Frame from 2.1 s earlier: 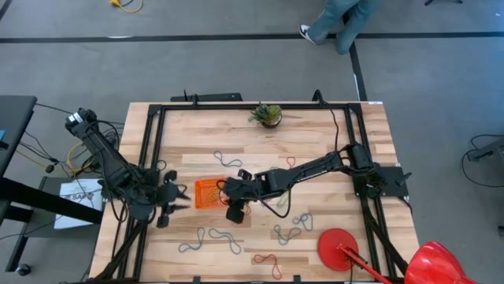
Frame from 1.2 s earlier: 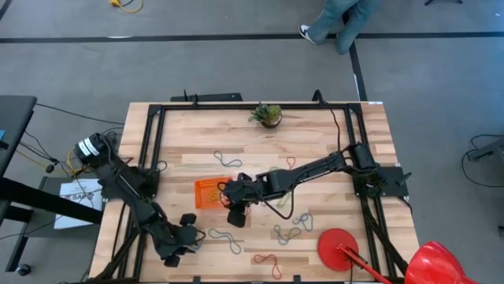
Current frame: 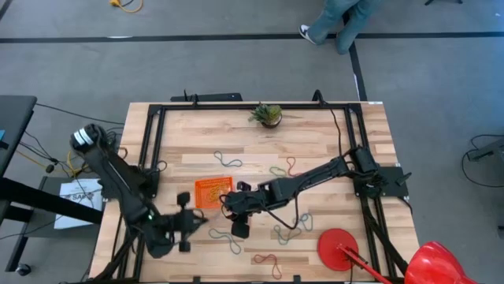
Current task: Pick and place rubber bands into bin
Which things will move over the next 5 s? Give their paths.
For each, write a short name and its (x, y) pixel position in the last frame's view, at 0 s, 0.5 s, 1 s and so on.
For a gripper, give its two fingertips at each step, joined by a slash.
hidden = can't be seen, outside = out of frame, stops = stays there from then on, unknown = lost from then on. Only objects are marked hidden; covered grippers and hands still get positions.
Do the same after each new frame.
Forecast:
blue rubber band: (208, 222) hidden hidden (213, 195) stops
robot's left gripper: (208, 219)/(208, 219) (210, 191)/(210, 191) (210, 191)/(210, 192) (210, 189)/(212, 195) (200, 177)/(201, 184) (181, 161)/(182, 167) (187, 167)/(189, 172) stops
robot's right gripper: (226, 217)/(227, 211) (226, 216)/(227, 210) (227, 216)/(228, 210) (227, 216)/(227, 210) (248, 208)/(249, 202) (270, 186)/(272, 180) (280, 177)/(283, 173) (277, 172)/(280, 169) (274, 179)/(276, 176) stops

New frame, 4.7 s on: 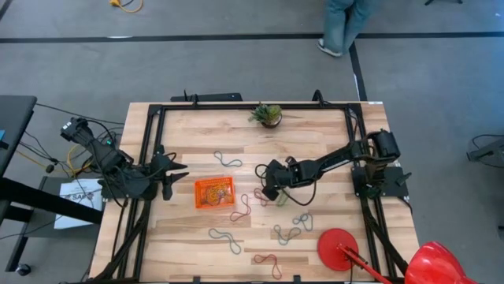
robot's right gripper: (272, 177)/(275, 174) (273, 172)/(275, 170) (276, 174)/(278, 172) (271, 173)/(271, 173) (227, 184)/(227, 184) (217, 193)/(217, 193) (219, 198)/(220, 195) (244, 206)/(245, 203) (280, 210)/(281, 207) (291, 201)/(292, 198) (283, 197)/(284, 194)

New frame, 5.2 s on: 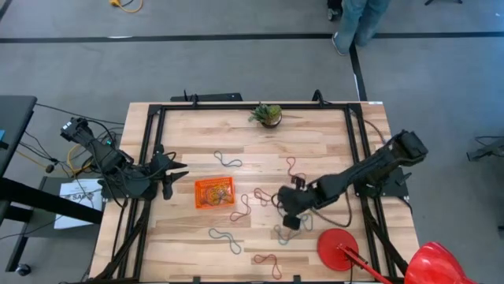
green rubber band: hidden hidden hidden hidden hidden (217, 191) (211, 195) (208, 197) stops
robot's left gripper: (187, 166)/(189, 171) (187, 166)/(189, 171) (187, 166)/(189, 171) (187, 166)/(189, 171) (187, 166)/(189, 171) (187, 165)/(189, 171) (187, 164)/(189, 170) (187, 164)/(189, 170) (196, 168)/(198, 173) (204, 155)/(206, 158) (217, 155)/(218, 161)
robot's right gripper: (280, 205)/(281, 202) (278, 209)/(279, 206) (278, 208)/(278, 205) (279, 205)/(279, 202) (258, 210)/(258, 210) (217, 189)/(217, 189) (210, 190)/(210, 189) (214, 194)/(215, 190) (220, 199)/(221, 194) (233, 201)/(233, 197) (252, 228)/(253, 224)

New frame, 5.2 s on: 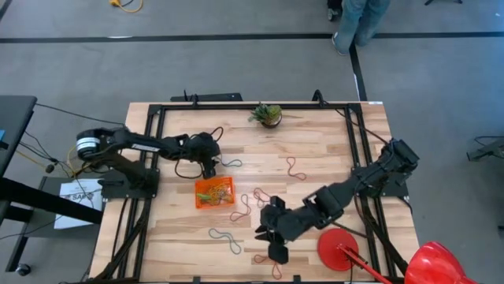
blue rubber band: (227, 160) (227, 160) (221, 171) (213, 184) (211, 187) (218, 180) (221, 191) (220, 195) stops
robot's left gripper: (218, 156)/(219, 162) (222, 155)/(223, 162) (222, 162)/(222, 163) (217, 171)/(217, 171) (207, 188)/(207, 188) (212, 195)/(212, 195) (216, 198)/(216, 198) (218, 197)/(217, 203) (220, 224)/(216, 232) (222, 232)/(219, 240) (224, 228)/(222, 236)

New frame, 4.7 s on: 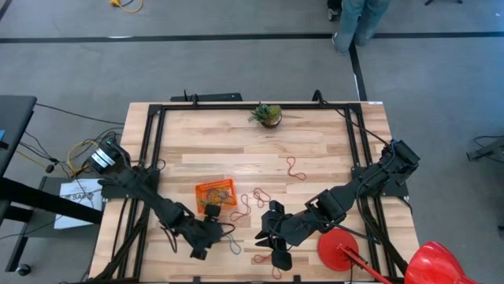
blue rubber band: (226, 240) (226, 240) (226, 240) (226, 240) (221, 223) (217, 207) (217, 200) stops
robot's left gripper: (223, 232)/(221, 240) (224, 226)/(222, 234) (221, 232)/(219, 240) (219, 233)/(219, 234) (210, 195)/(210, 195) (204, 193)/(204, 193) (207, 196)/(207, 197) (206, 196)/(206, 201) (204, 199)/(204, 204) stops
robot's right gripper: (256, 245)/(256, 240) (257, 245)/(256, 240) (256, 245)/(256, 239) (253, 229)/(253, 224) (255, 233)/(256, 228) (255, 233)/(256, 228) (255, 233)/(256, 228) (253, 231)/(253, 227) (273, 208)/(275, 204) (295, 217)/(297, 214) (297, 222)/(299, 219)

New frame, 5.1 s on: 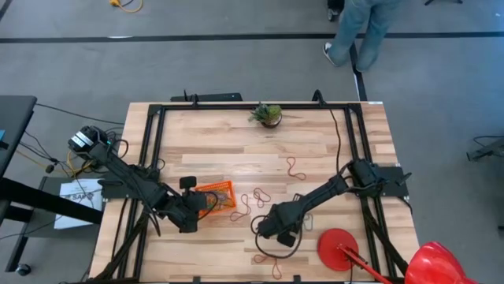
blue rubber band: (303, 222) (303, 222) hidden hidden (212, 198) stops
robot's left gripper: (203, 202)/(204, 207) (203, 202)/(204, 207) (205, 204)/(205, 209) (183, 196)/(182, 201) (183, 191)/(183, 197) stops
robot's right gripper: (296, 223)/(298, 219) (295, 220)/(296, 217) (282, 206)/(282, 206) (223, 195)/(223, 195) (215, 195)/(215, 195) (217, 201)/(218, 197) (247, 219)/(248, 215) (280, 237)/(282, 232) (281, 236)/(282, 232) (278, 236)/(280, 232) (280, 239)/(282, 235)

